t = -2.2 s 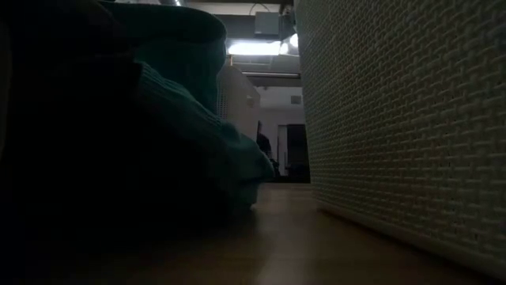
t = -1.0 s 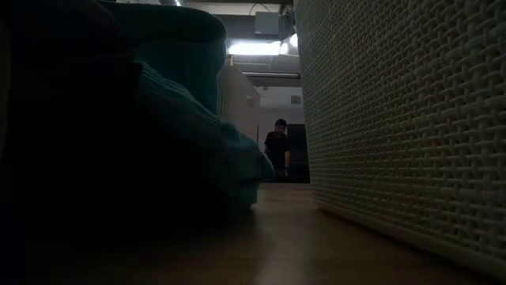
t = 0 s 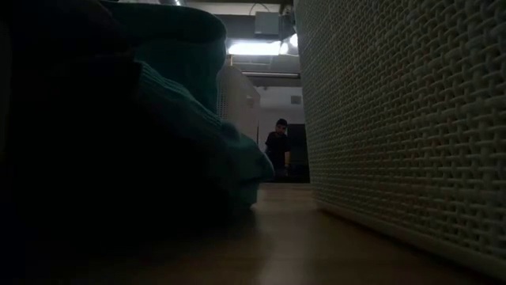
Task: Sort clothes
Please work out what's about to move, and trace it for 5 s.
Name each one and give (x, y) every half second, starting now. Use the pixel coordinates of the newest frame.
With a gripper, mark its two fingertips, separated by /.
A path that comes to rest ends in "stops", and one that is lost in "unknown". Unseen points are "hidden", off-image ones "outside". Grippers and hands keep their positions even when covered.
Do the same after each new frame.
teal garment: (178, 115) (178, 115) (178, 115) (178, 115) (179, 118) (185, 125) (192, 131) (196, 130) (200, 128) (197, 111) (194, 85)
black robot gripper: outside outside outside (186, 20)/(210, 24) (163, 46)/(186, 50) (148, 61)/(172, 65) (140, 78)/(163, 82) (153, 108)/(168, 111) (165, 112)/(171, 114) (162, 63)/(168, 65) outside

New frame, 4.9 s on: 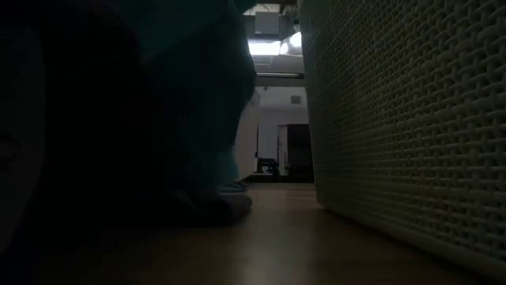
teal garment: (194, 89) (196, 74) (218, 56) (242, 39) (266, 21) (287, 11) (290, 20) (290, 20) (294, 9) hidden hidden

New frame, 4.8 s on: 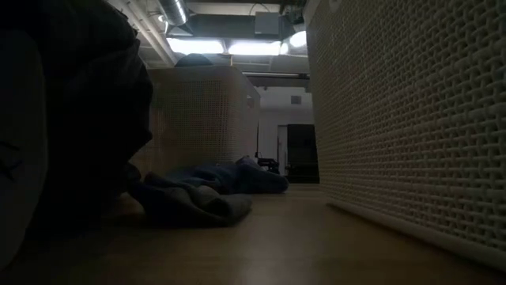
black robot gripper: outside outside outside outside outside outside (226, 49)/(239, 55) (221, 94)/(233, 97) (213, 138)/(226, 138) (209, 133)/(222, 134) (220, 128)/(234, 131)

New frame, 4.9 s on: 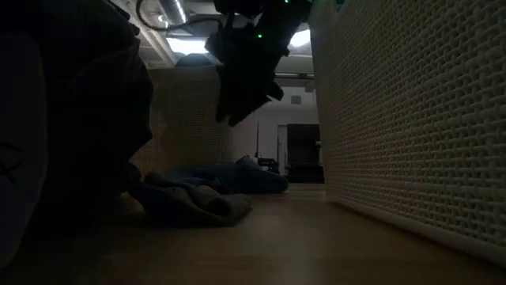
blue and gray sock: (253, 177) (254, 177) (257, 178) (260, 179) (261, 180) (262, 179) (257, 147) (266, 96) (278, 44) (291, 4) hidden
black robot gripper: (218, 121)/(232, 125) (228, 155)/(242, 157) (236, 162)/(248, 163) (244, 170)/(253, 170) (247, 177)/(256, 177) (250, 171)/(256, 171) (245, 109)/(250, 109) outside outside outside outside

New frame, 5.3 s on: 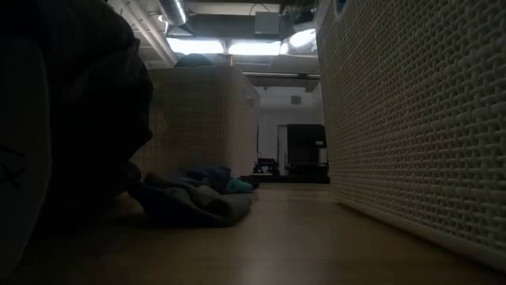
dark blue sock: (201, 179) (201, 179) (201, 179) (201, 179) (201, 179) (201, 179) (201, 179) (203, 177) (216, 128) (258, 62) (317, 22)
black robot gripper: outside outside outside (233, 70)/(250, 80) (219, 101)/(237, 108) (195, 154)/(217, 156) (193, 173)/(204, 173) (200, 169)/(206, 169) (224, 55)/(229, 57) outside outside

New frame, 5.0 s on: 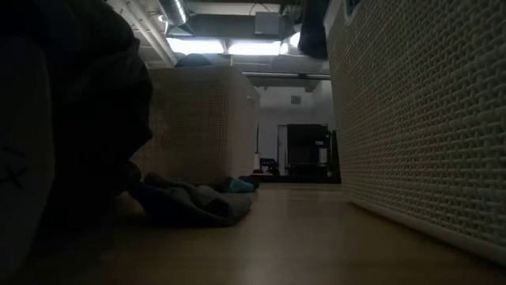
gray sock with turquoise patch: (236, 184) (236, 184) (236, 184) (236, 184) (236, 184) (236, 184) (236, 184) (236, 185) (237, 165) (240, 113) (243, 61)
black robot gripper: outside outside outside outside outside (249, 73)/(262, 78) (234, 123)/(247, 123) (224, 172)/(236, 169) (229, 164)/(237, 163) (240, 106)/(247, 106) (250, 47)/(256, 48)

